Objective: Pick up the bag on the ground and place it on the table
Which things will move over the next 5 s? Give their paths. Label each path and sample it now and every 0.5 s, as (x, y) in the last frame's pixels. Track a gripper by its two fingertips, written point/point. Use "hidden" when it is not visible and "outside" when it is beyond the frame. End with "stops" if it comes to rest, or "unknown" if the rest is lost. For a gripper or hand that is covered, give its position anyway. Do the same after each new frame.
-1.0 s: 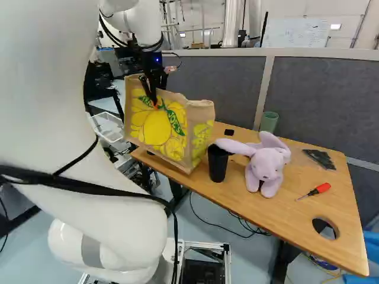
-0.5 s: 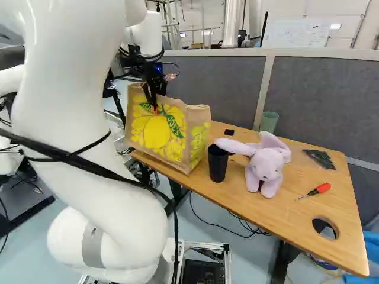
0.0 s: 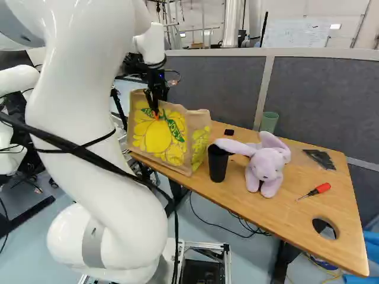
burlap tote bag with lemon print: (169, 133) (167, 134) (167, 134) (166, 134) (166, 134) (166, 134) (167, 131) (170, 123) (174, 115) (177, 108) (180, 104)
black gripper with orange fingertips: (157, 120)/(159, 118) (153, 121)/(162, 118) (149, 115)/(164, 110) (144, 108)/(166, 102) (140, 102)/(167, 94) (139, 99)/(167, 89) stops

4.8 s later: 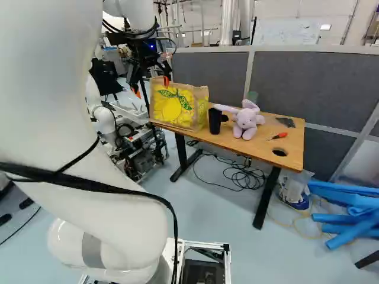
black gripper with orange fingertips: (140, 98)/(166, 88) (140, 98)/(166, 88) (140, 98)/(166, 88) (143, 101)/(169, 90) (146, 106)/(172, 93) (150, 110)/(175, 97) (155, 117)/(180, 103) (159, 124)/(183, 109) (159, 132)/(181, 117) (155, 142)/(176, 126) (152, 147)/(173, 132)

